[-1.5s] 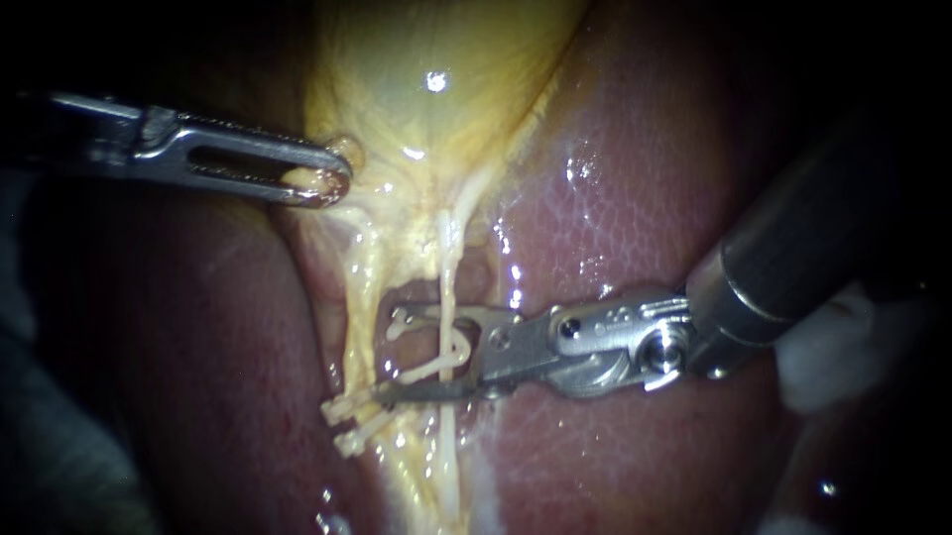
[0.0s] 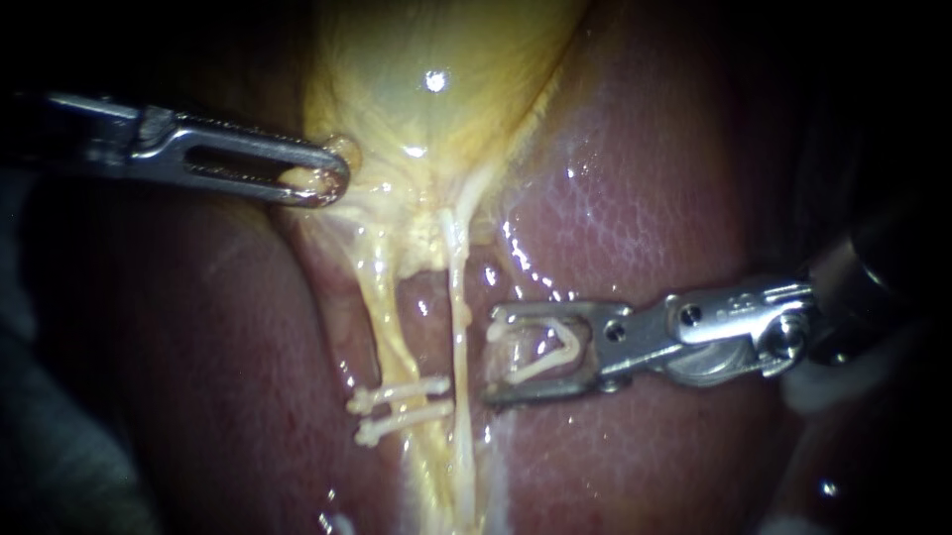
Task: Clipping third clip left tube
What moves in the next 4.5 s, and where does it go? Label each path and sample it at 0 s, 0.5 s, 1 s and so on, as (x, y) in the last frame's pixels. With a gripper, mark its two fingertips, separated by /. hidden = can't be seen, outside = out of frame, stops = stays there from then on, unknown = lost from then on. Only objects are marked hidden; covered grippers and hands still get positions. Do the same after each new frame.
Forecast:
white surgical clip: (534, 348) (513, 343) (492, 339) (472, 334) (451, 333) (393, 339) (370, 334) (365, 332) (359, 329) (355, 327)
right gripper: (492, 314)/(485, 397) (470, 311)/(464, 390) (447, 309)/(443, 383) (424, 306)/(422, 376) (403, 308)/(402, 376) (345, 317)/(345, 379) (321, 314)/(321, 374) (314, 316)/(316, 363) (308, 318)/(310, 351) (303, 320)/(306, 343)

